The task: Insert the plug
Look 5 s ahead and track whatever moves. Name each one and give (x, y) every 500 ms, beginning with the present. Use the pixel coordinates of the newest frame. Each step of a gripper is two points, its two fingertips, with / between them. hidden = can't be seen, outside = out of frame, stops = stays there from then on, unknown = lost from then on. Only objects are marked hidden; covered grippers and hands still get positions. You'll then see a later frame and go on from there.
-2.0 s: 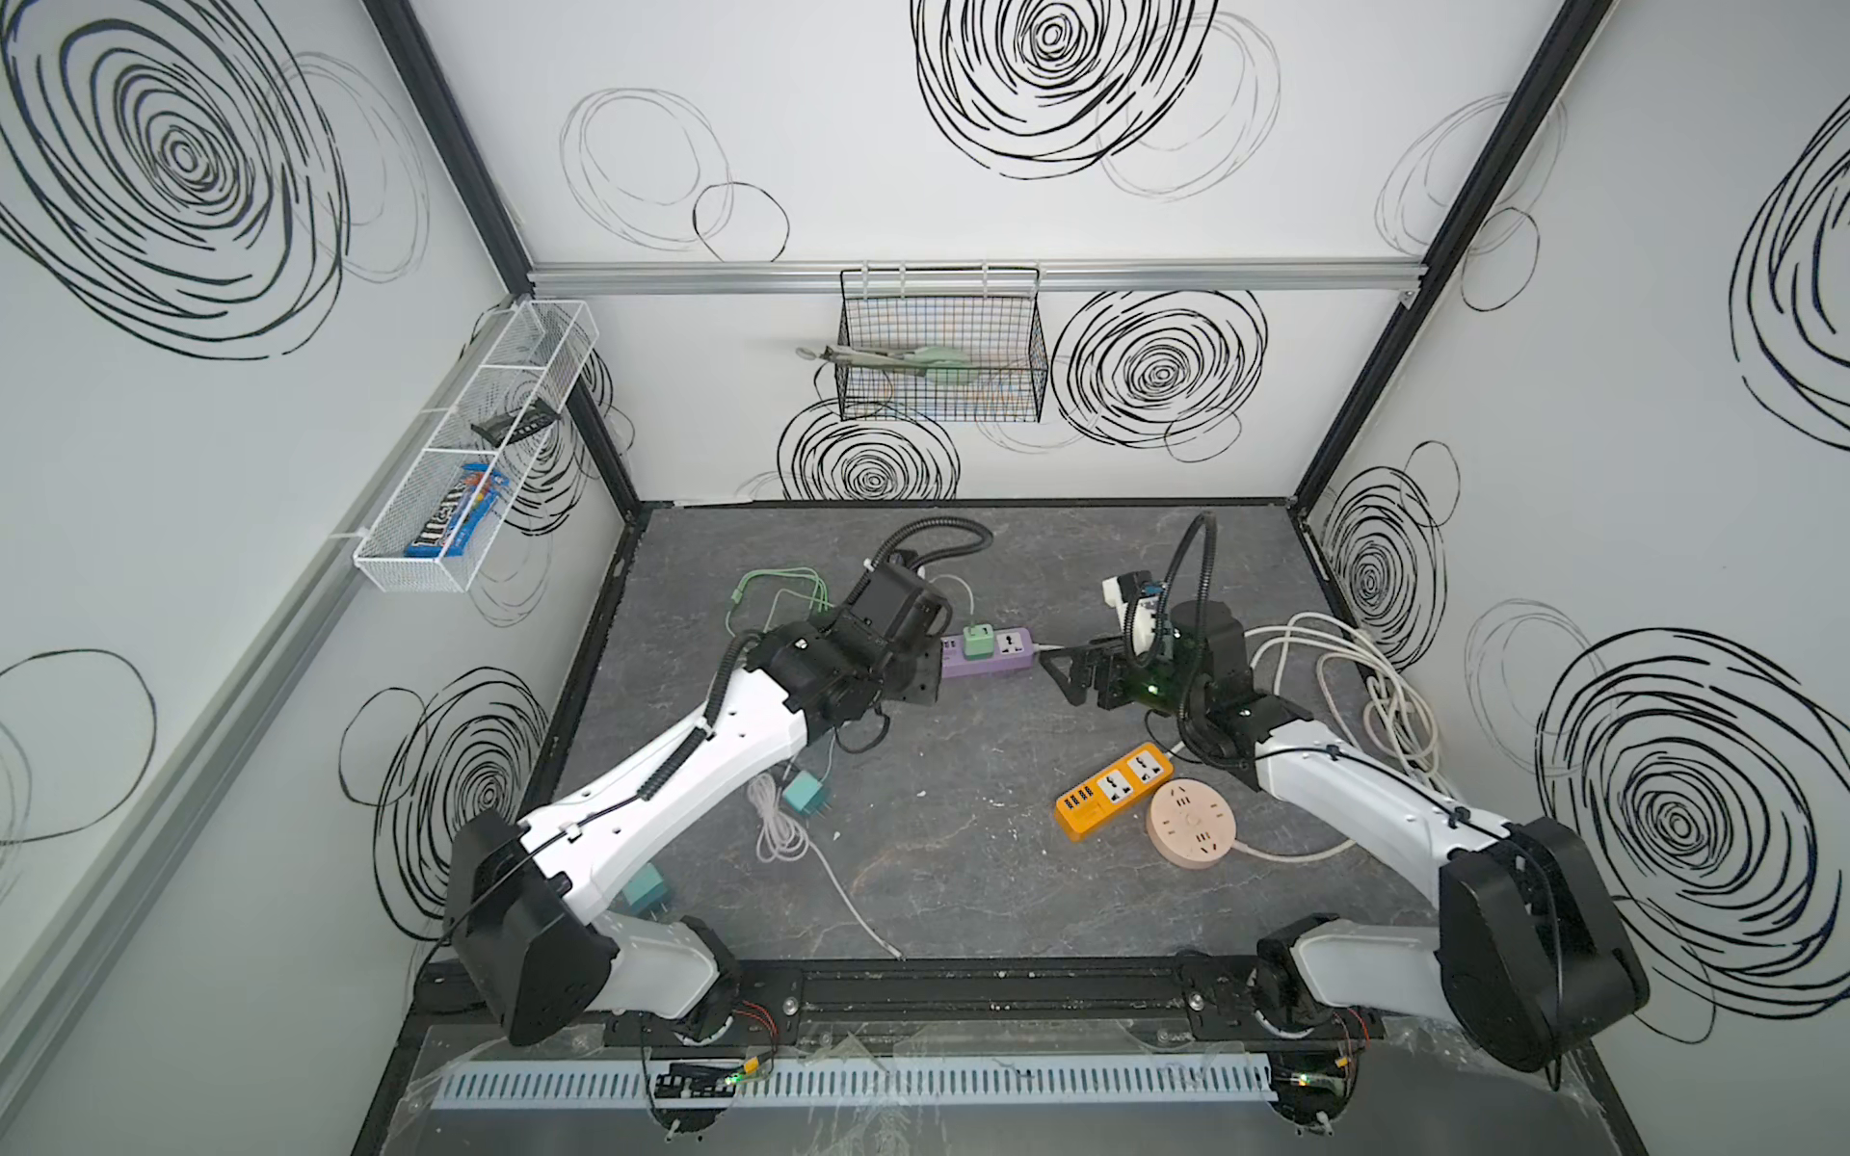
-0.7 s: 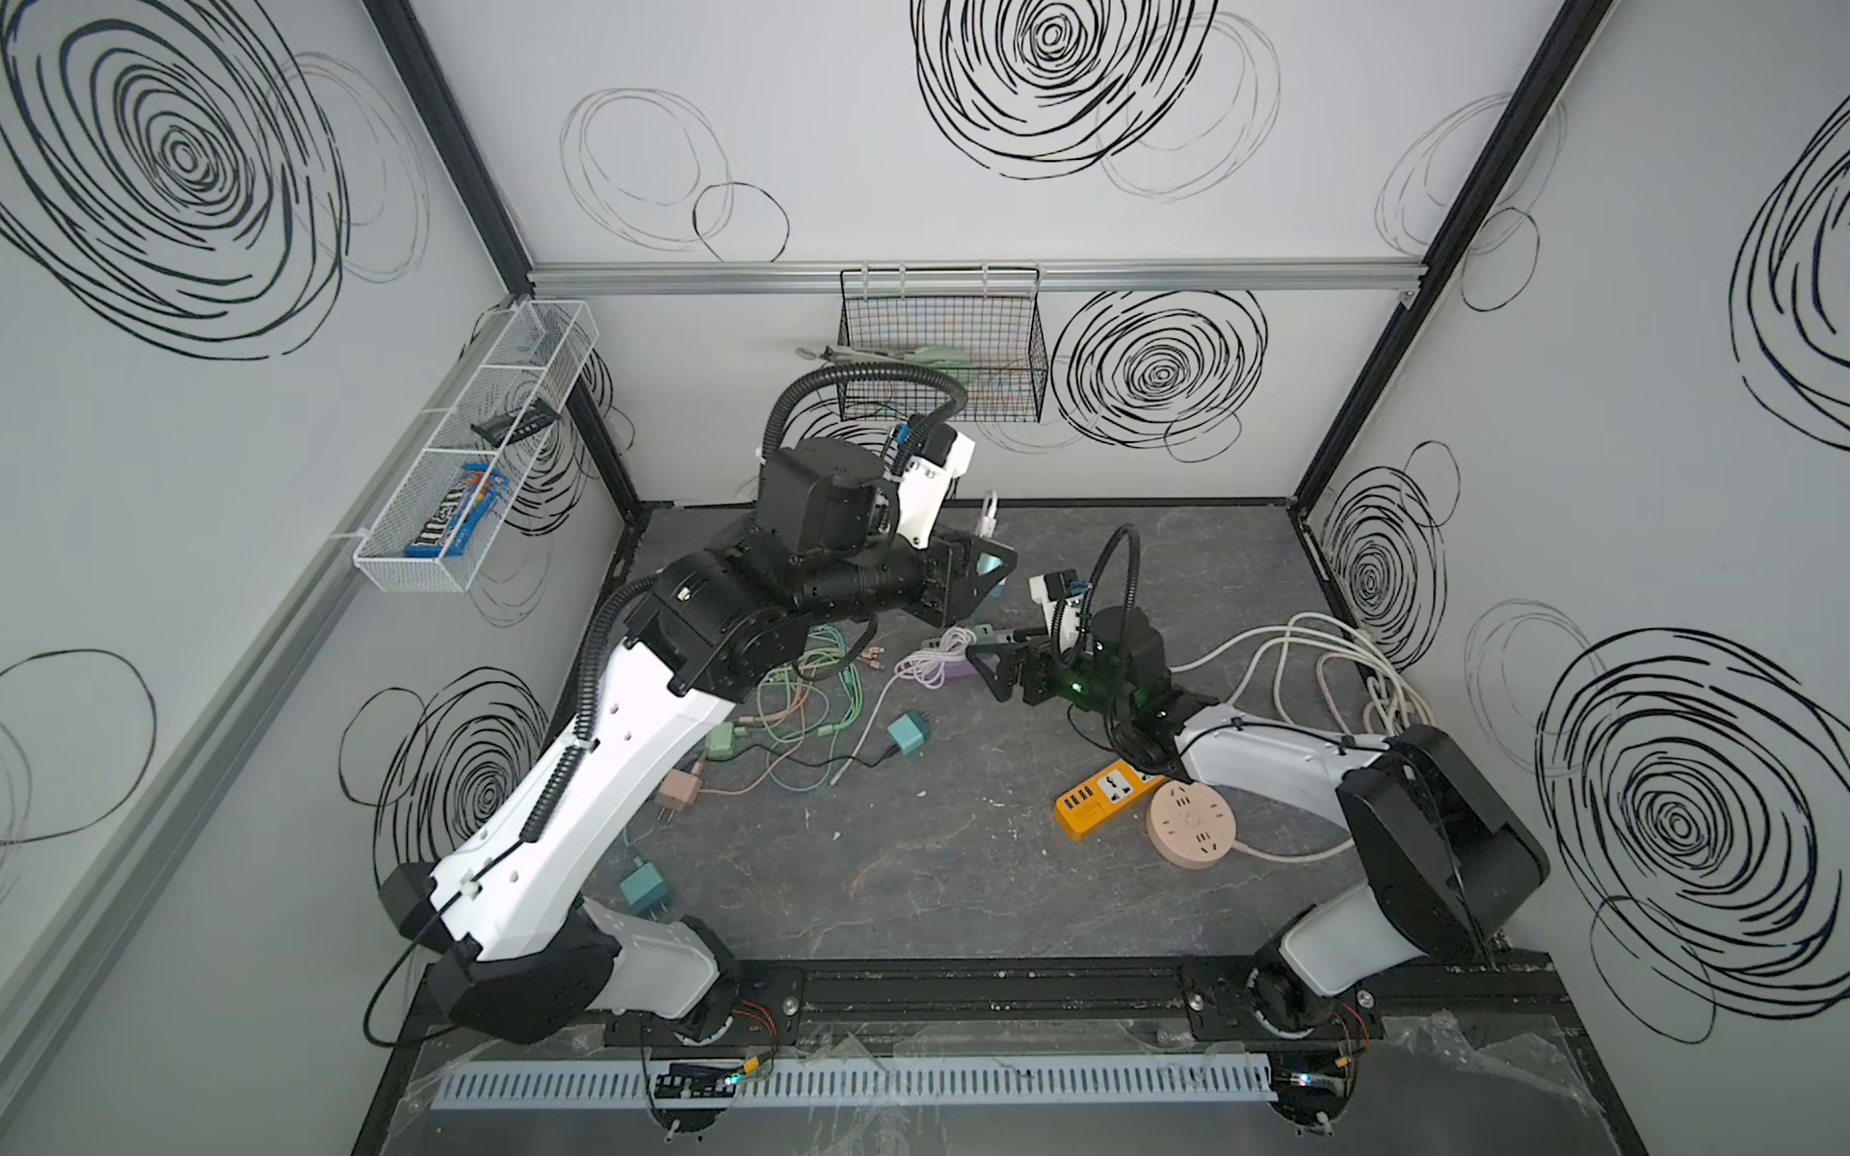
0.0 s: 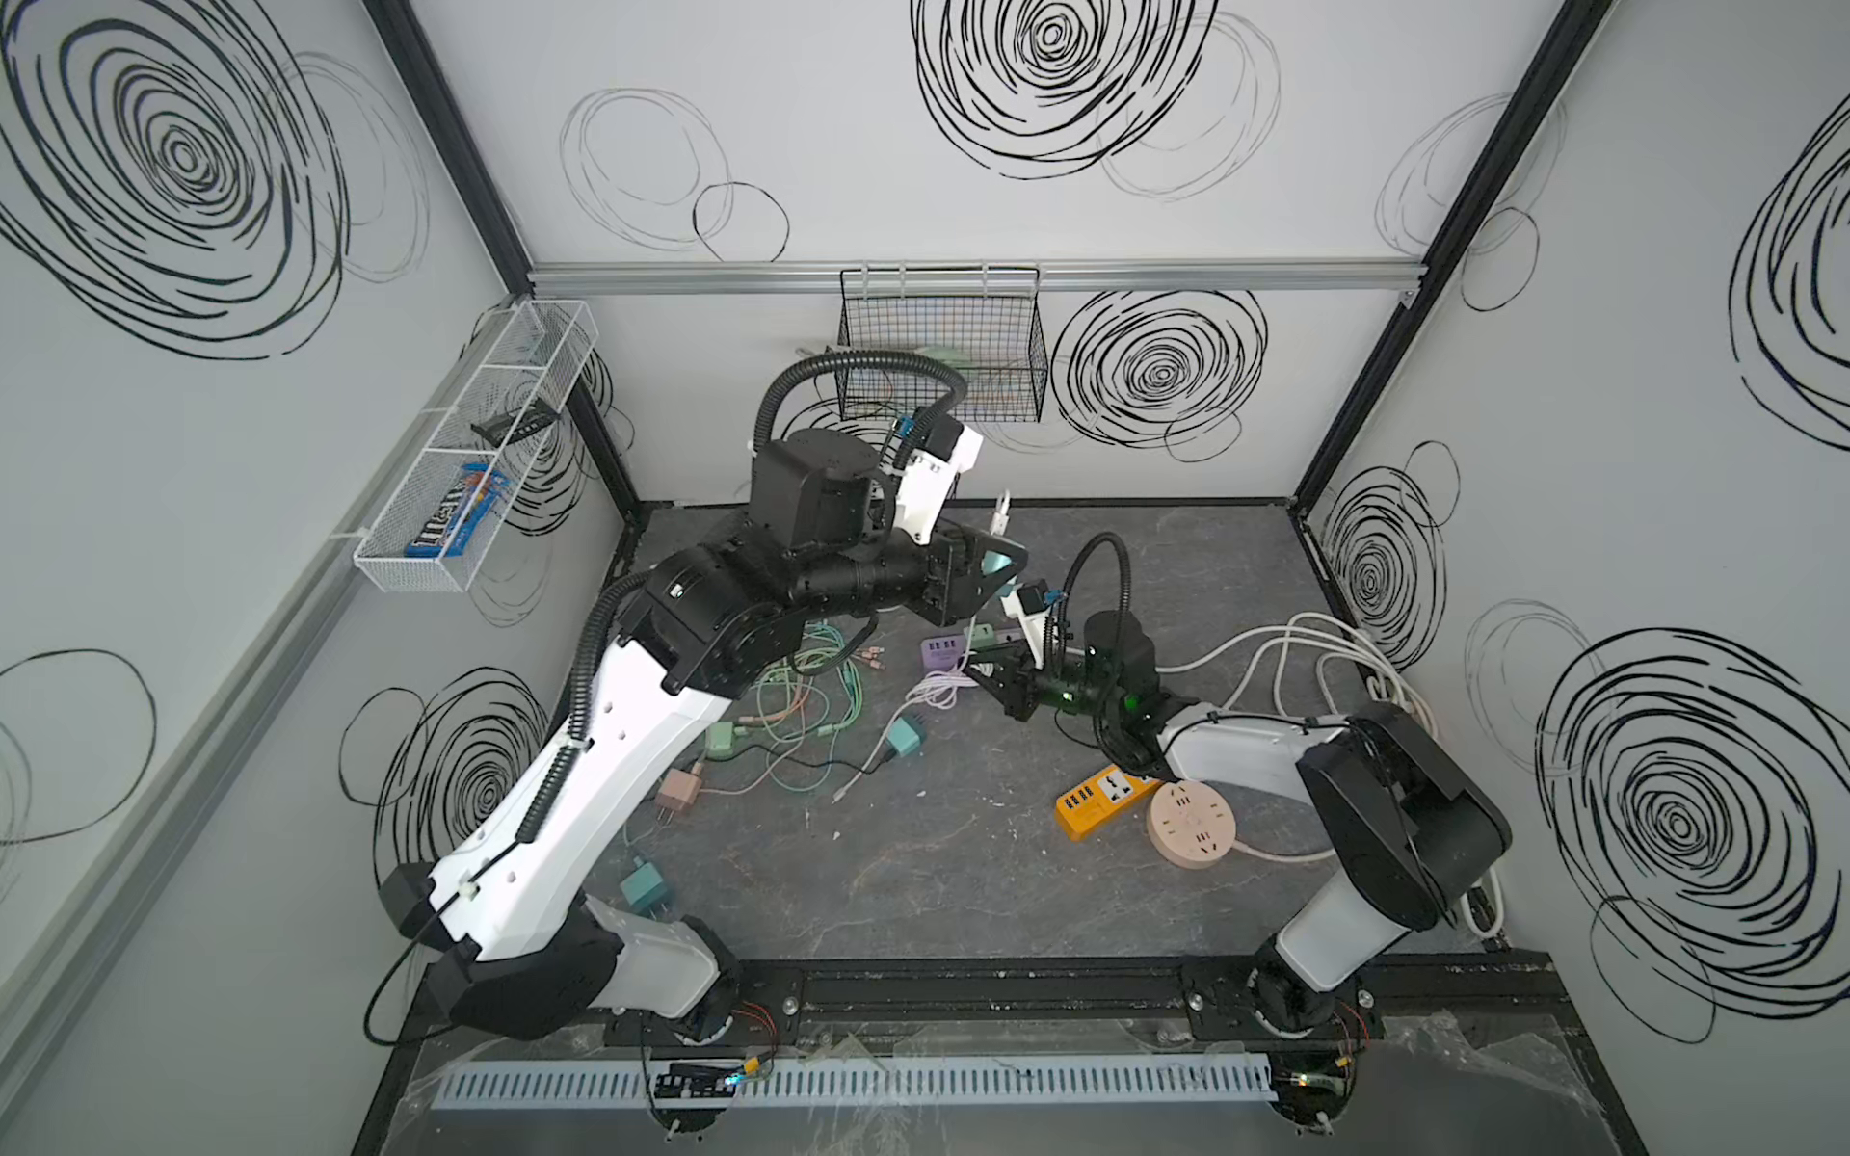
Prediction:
teal plug with white cable: (994, 564) (1035, 598) hidden hidden hidden (1099, 618) (1101, 625) (1105, 629) (1107, 628) (1104, 606) (1087, 585)
left gripper: (1006, 581)/(1023, 555) (1038, 616)/(1058, 592) (1069, 622)/(1086, 600) (1100, 629)/(1114, 608) (1121, 639)/(1132, 618) (1105, 639)/(1115, 617) (1097, 646)/(1108, 620) (1099, 649)/(1109, 621) (1098, 661)/(1111, 621) (1053, 682)/(1081, 627) (979, 701)/(1012, 642)
right gripper: (968, 662)/(1012, 711) (1104, 564)/(1124, 598) (1150, 555)/(1163, 587) (1195, 546)/(1202, 576) (1209, 550)/(1218, 583) (1163, 594)/(1196, 636) (1126, 618)/(1154, 650) (1112, 618)/(1128, 645) (1108, 612)/(1116, 639) (1107, 591)/(1112, 617) (1090, 574)/(1096, 598)

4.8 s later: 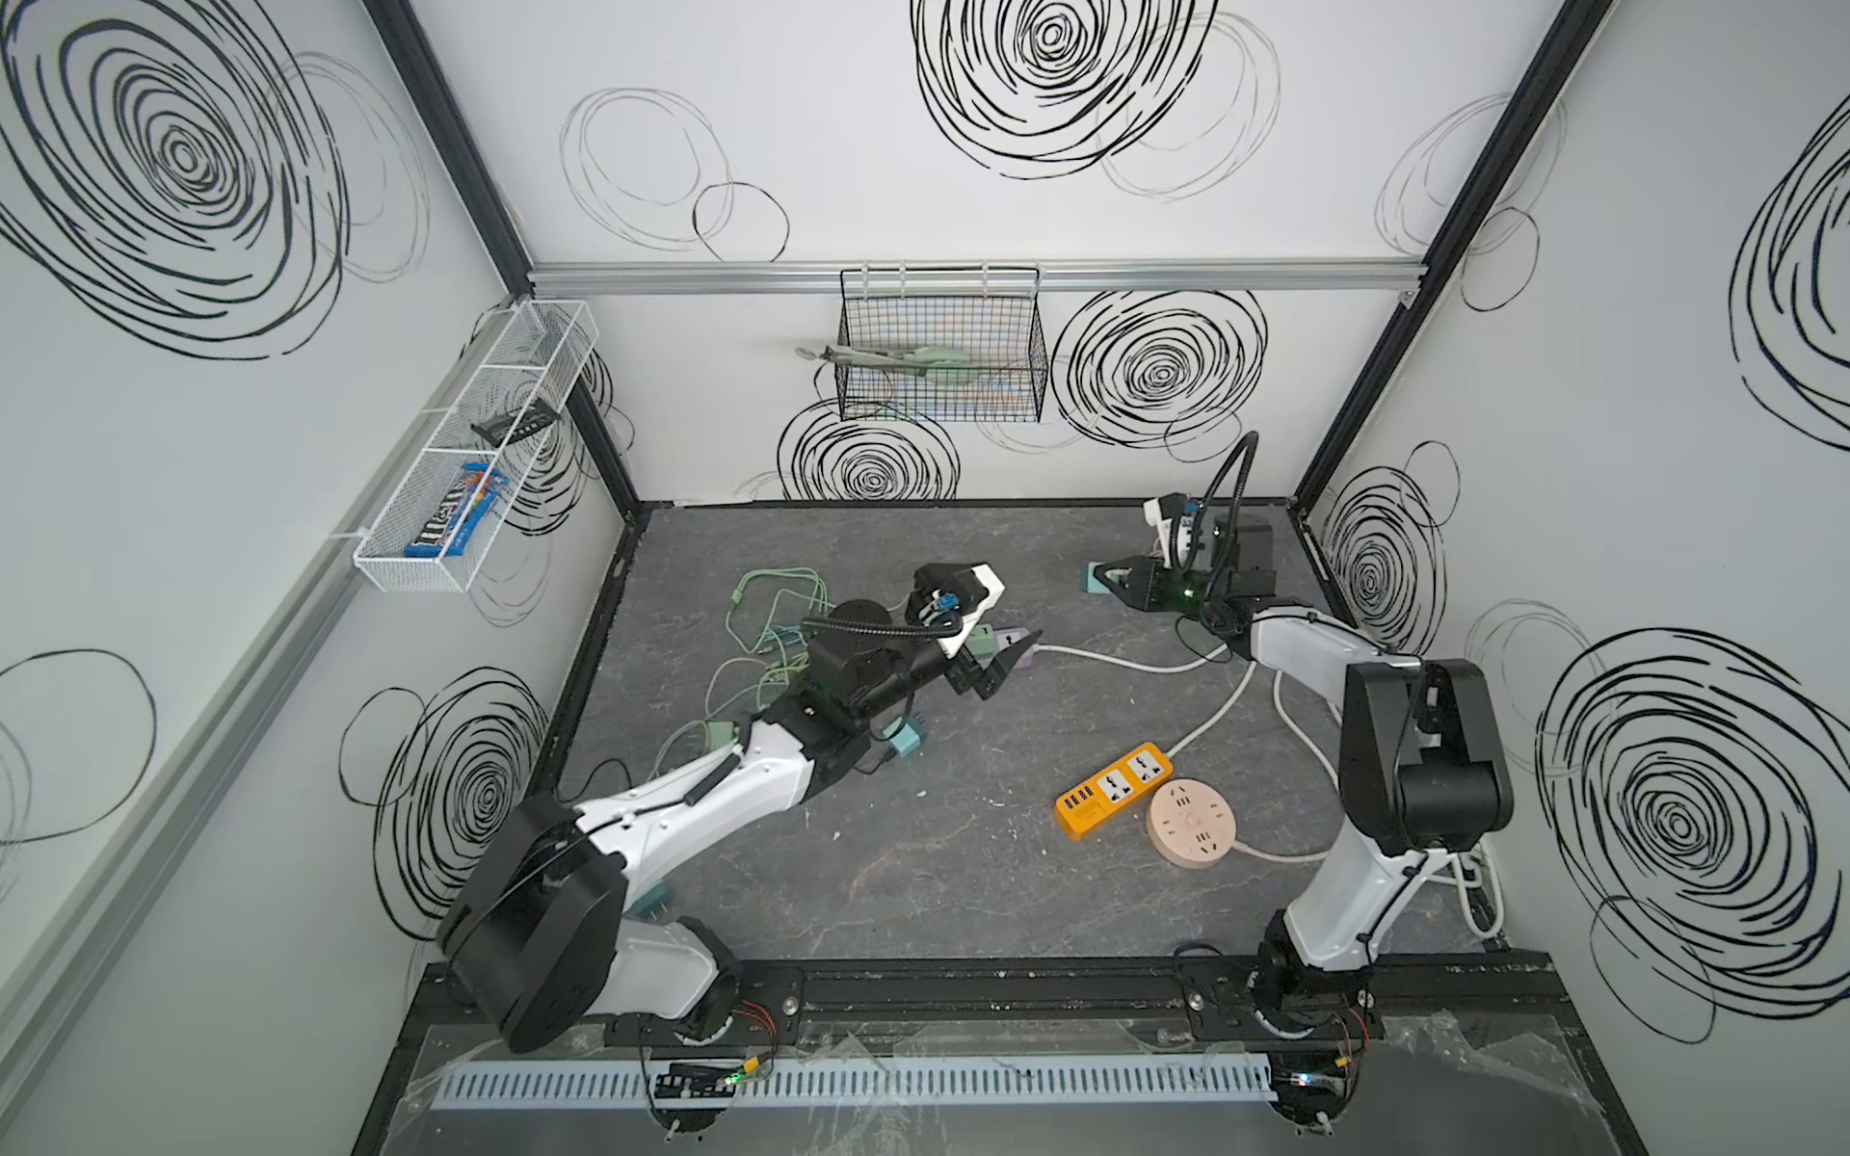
teal plug with white cable: (1099, 578) (1070, 597) (1042, 609) (1022, 616) (1009, 625) (1012, 631) stops
left gripper: (994, 691)/(1032, 636) (955, 718)/(982, 652) (919, 719)/(930, 649) (888, 709)/(891, 637) (876, 708)/(879, 633) (879, 708)/(879, 633) (879, 709)/(879, 636) (882, 712)/(882, 636) (884, 717)/(885, 640) stops
right gripper: (1101, 566)/(1107, 590) (1072, 585)/(1078, 610) (1044, 598)/(1050, 623) (1025, 604)/(1031, 628) (1012, 614)/(1018, 637) (1012, 619)/(1020, 642) (1011, 623)/(1020, 646) stops

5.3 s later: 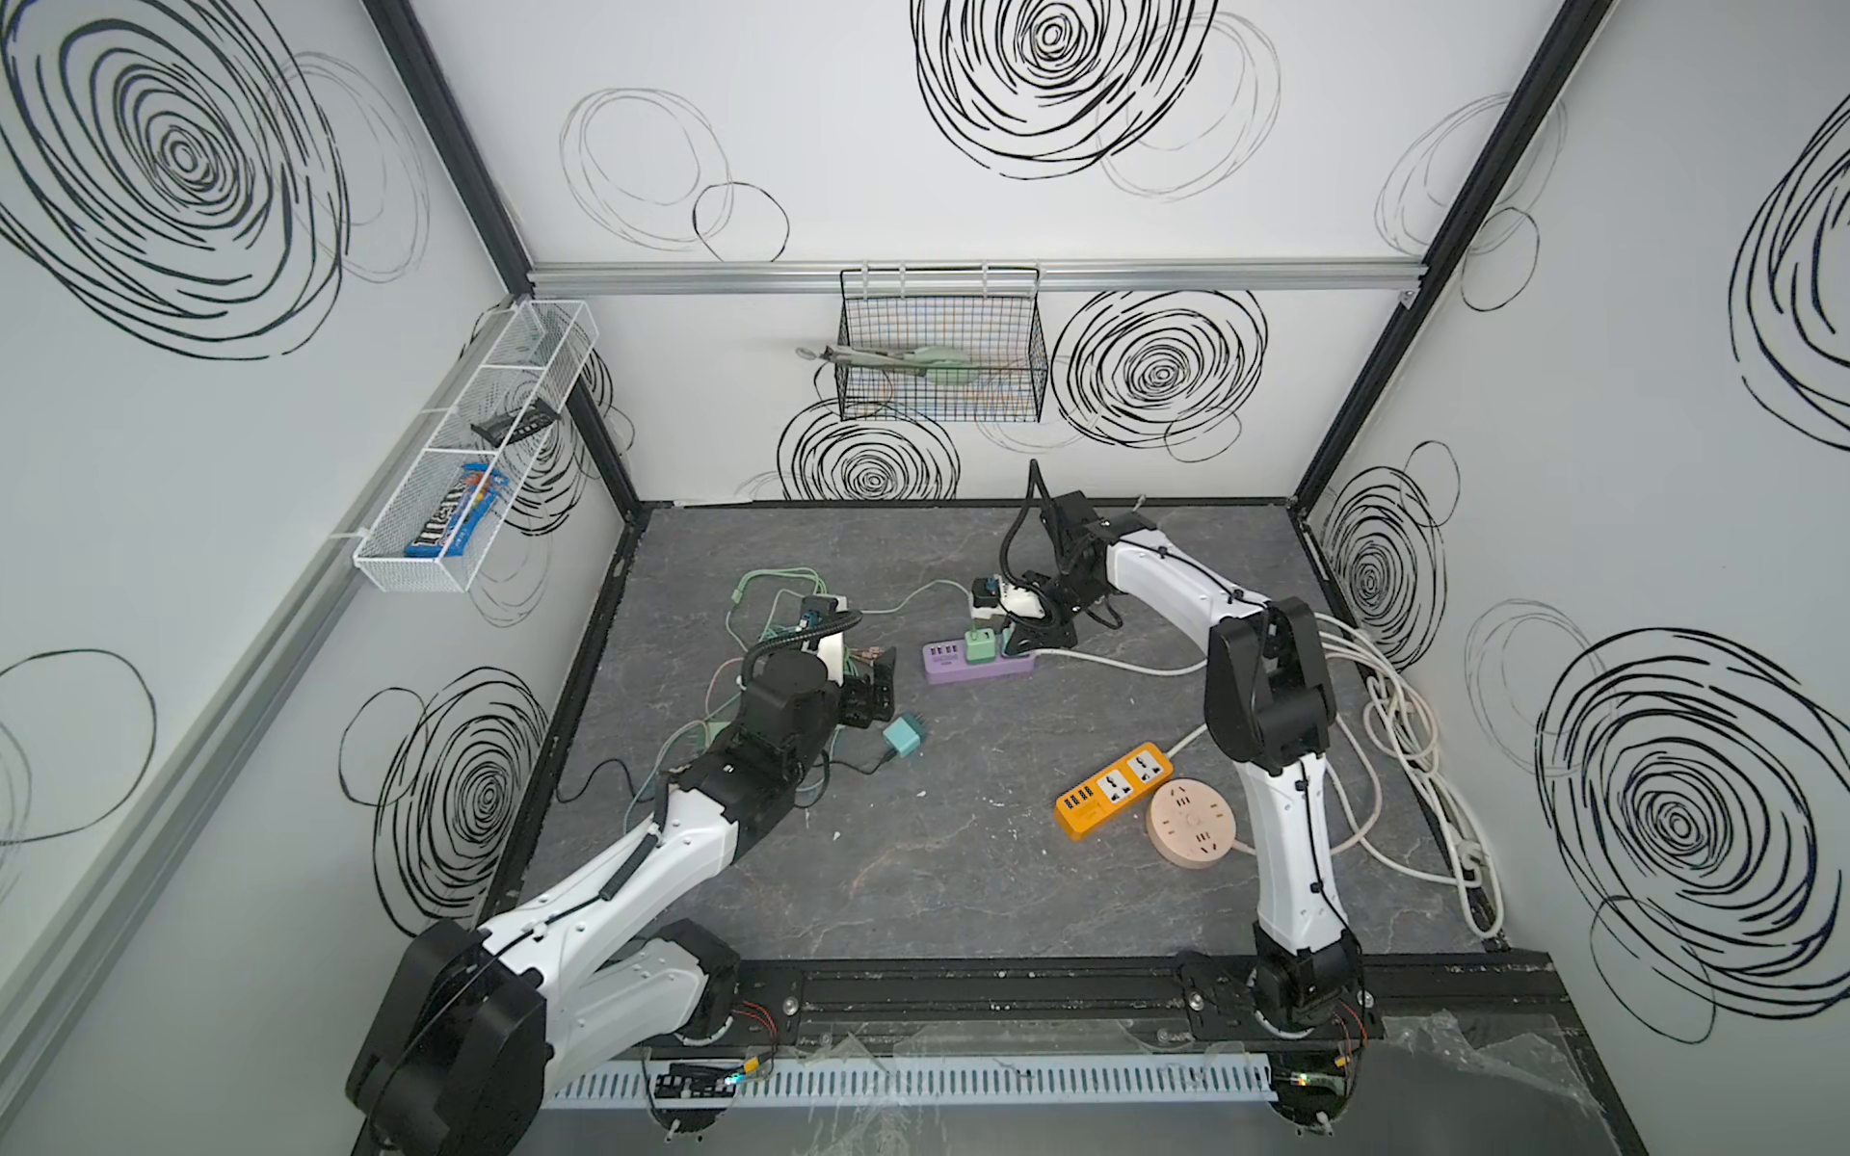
left gripper: (887, 720)/(893, 650) (890, 708)/(893, 639) (894, 710)/(900, 642) (895, 709)/(902, 644) (885, 698)/(890, 632) (881, 689)/(886, 623) (893, 694)/(896, 631) (916, 713)/(920, 657) (930, 725)/(936, 676) (935, 710)/(940, 669) (939, 663)/(941, 626)
right gripper: (1009, 627)/(1015, 653) (1009, 627)/(1015, 653) (1005, 633)/(1013, 659) (1004, 634)/(1012, 662) (1004, 635)/(1010, 664) (1003, 644)/(1012, 677) (1020, 665)/(1039, 708) (1053, 675)/(1079, 723) (1058, 695)/(1082, 736) (1039, 698)/(1059, 732) (1010, 652)/(1022, 681)

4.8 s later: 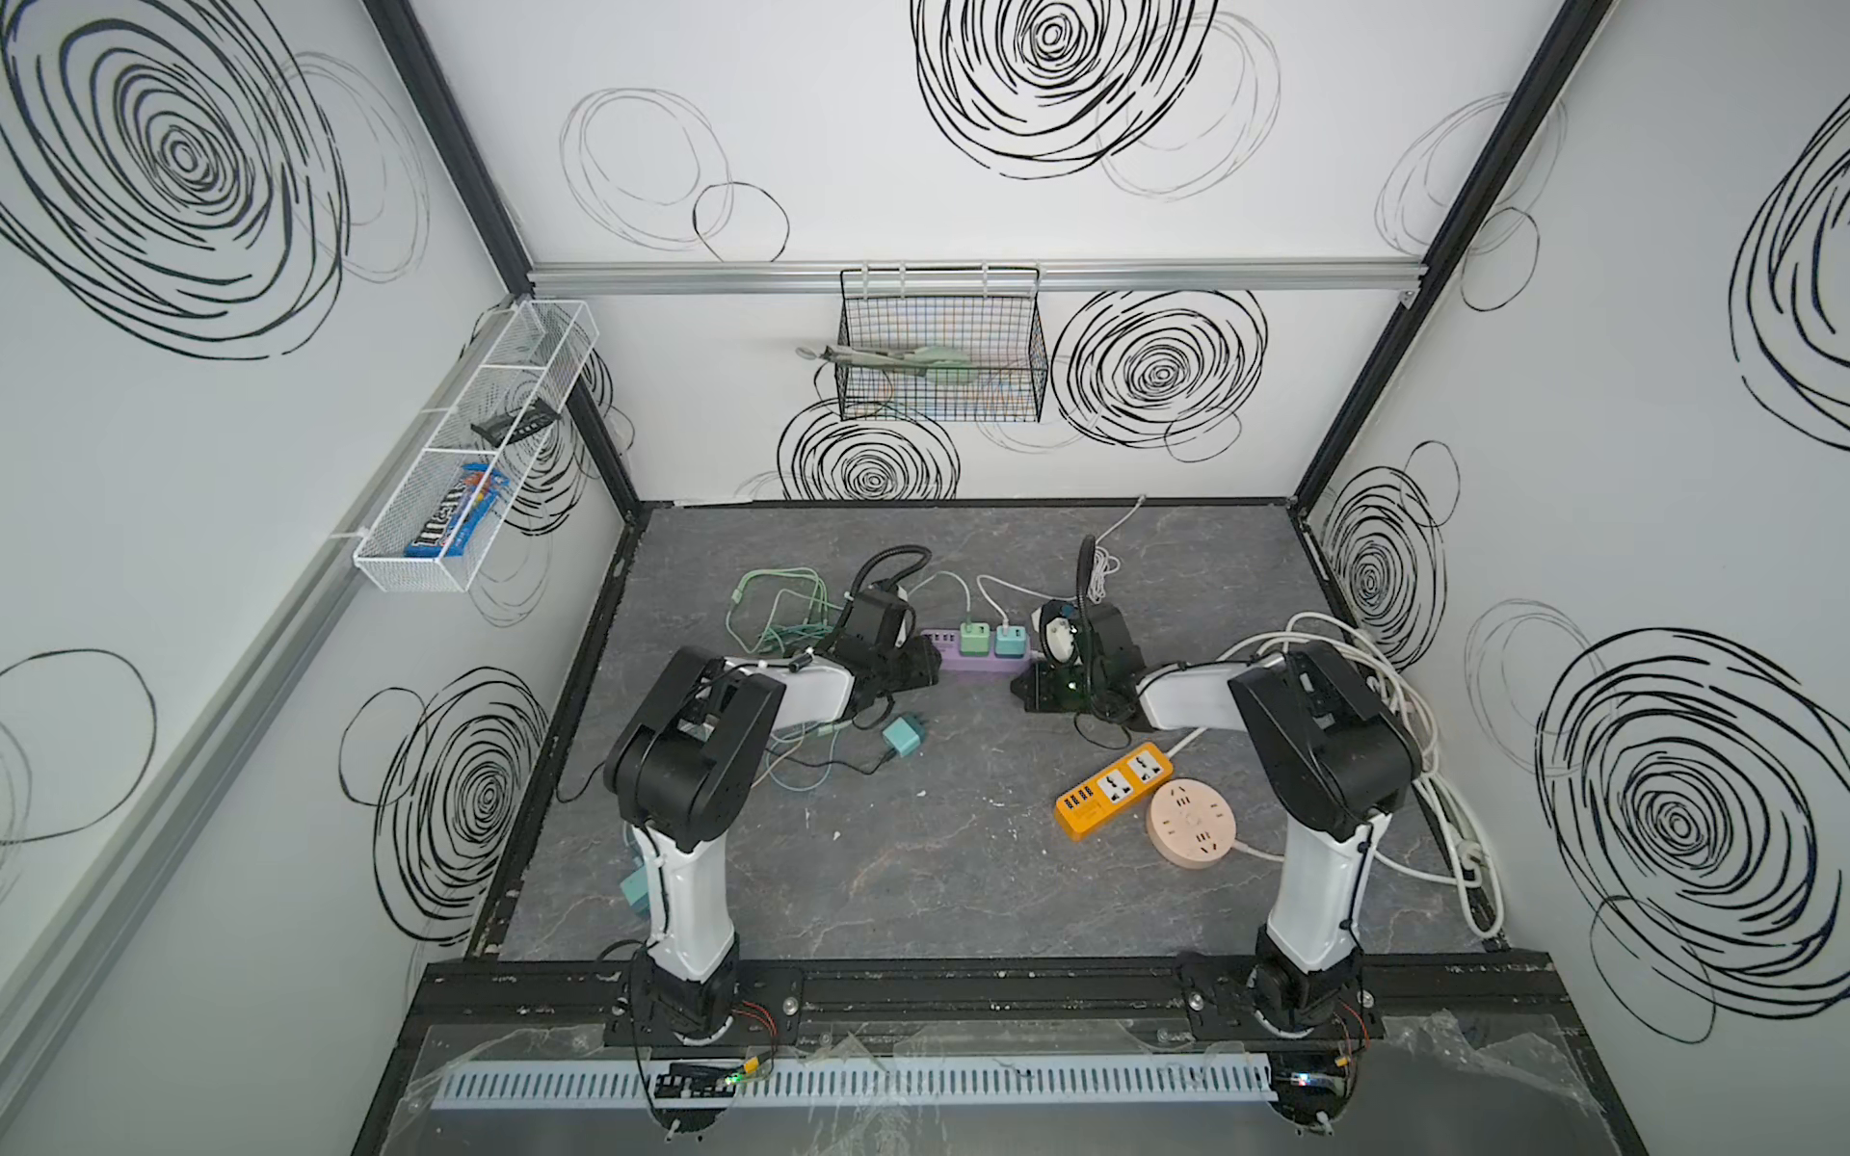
teal plug with white cable: (1012, 639) (1016, 594) (1020, 578) stops
purple power strip: (974, 653) (981, 609) stops
green plug: (974, 636) (984, 595) stops
orange power strip: (1113, 789) (1113, 789) (1113, 789) (1113, 789) (1113, 789) (1113, 789) (1113, 789) (1113, 789) (1101, 775) (1061, 713) (1050, 688)
left gripper: (934, 682)/(936, 644) (945, 644)/(945, 606) (947, 645)/(945, 605) (952, 646)/(952, 604) (940, 642)/(940, 590) (896, 650)/(896, 592) (889, 659)/(888, 602) (887, 664)/(884, 607) (888, 670)/(883, 613) (917, 695)/(912, 640) (884, 666)/(872, 611)
right gripper: (1015, 679)/(1029, 708) (1010, 620)/(1019, 648) (1024, 611)/(1038, 638) (1025, 649)/(1044, 683) (1059, 644)/(1074, 691) (1081, 685)/(1099, 731) (1074, 762)/(1089, 806) (1075, 792)/(1078, 841) (1056, 775)/(1061, 827) (1011, 710)/(1017, 761) (994, 674)/(1017, 718)

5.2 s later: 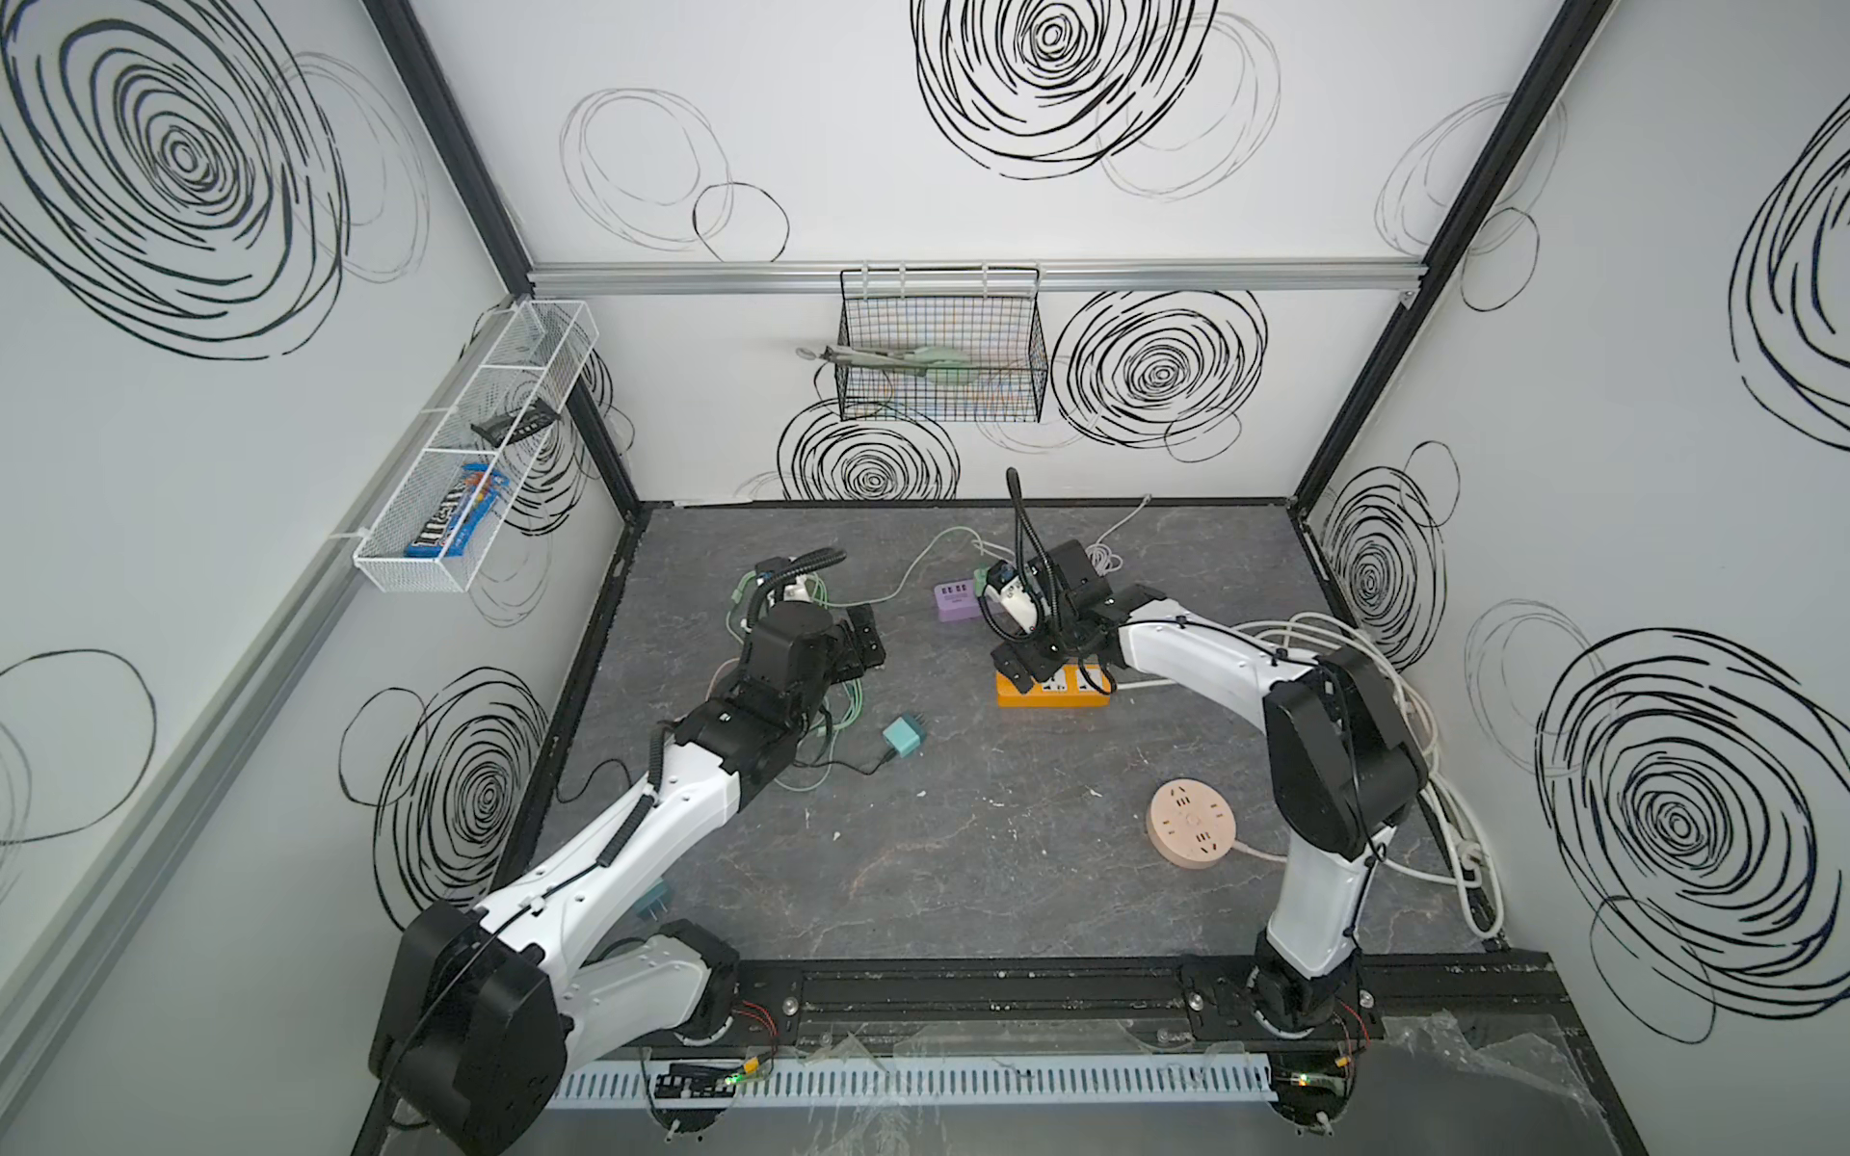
orange power strip: (1052, 688) (1052, 688) (1048, 690) (991, 693) (975, 697) stops
left gripper: (882, 662)/(870, 607) (870, 667)/(856, 609) (860, 675)/(843, 619) (842, 679)/(823, 624) (837, 684)/(818, 629) (833, 690)/(818, 636) (853, 705)/(847, 654) (905, 746)/(928, 711) (922, 763)/(948, 731) (914, 757)/(942, 720) (926, 683)/(948, 644)
right gripper: (994, 653)/(1023, 691) (1035, 665)/(1052, 705) (1048, 670)/(1063, 713) (1001, 673)/(1011, 712) (982, 680)/(989, 726) (985, 683)/(990, 737) (1002, 664)/(1017, 717) (1069, 595)/(1087, 653) (1107, 575)/(1119, 636) (1099, 581)/(1116, 642) (1079, 592)/(1105, 649)

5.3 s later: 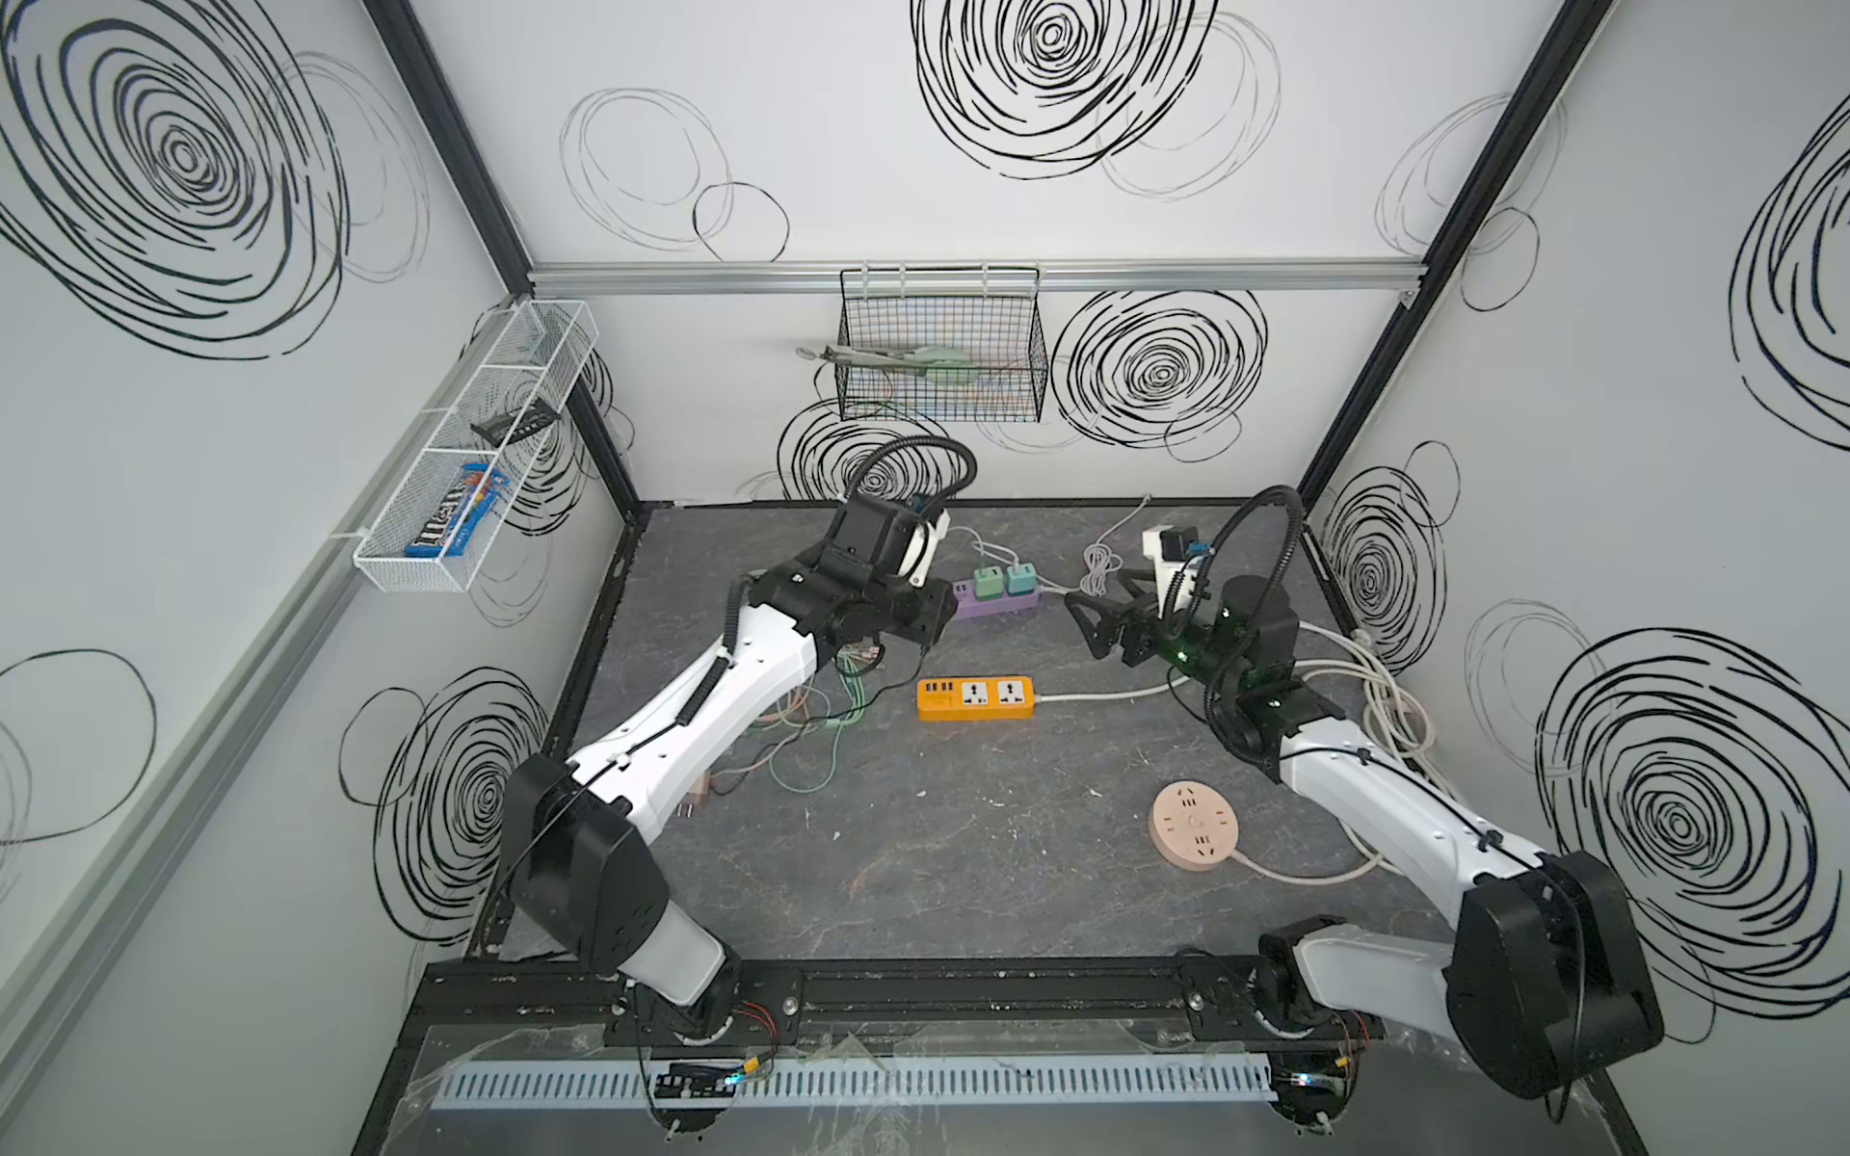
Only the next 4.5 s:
teal plug with black cable: hidden (963, 462) (966, 416) (952, 420) (904, 442) (853, 514) (867, 603) (885, 637) (890, 616) (902, 610)
left gripper: (934, 639)/(951, 598) (960, 494)/(971, 436) (957, 445)/(971, 390) (942, 449)/(957, 394) (897, 471)/(904, 416) (846, 539)/(849, 491) (852, 620)/(860, 584) (874, 655)/(877, 620) (882, 633)/(882, 598) (890, 630)/(890, 592)
right gripper: (1067, 598)/(1099, 653) (1006, 627)/(1046, 682) (916, 662)/(966, 708) (867, 659)/(916, 707) (870, 627)/(913, 675) (943, 546)/(974, 590) (941, 524)/(971, 562) (893, 574)/(932, 606) (980, 610)/(1023, 647) (936, 630)/(983, 662)

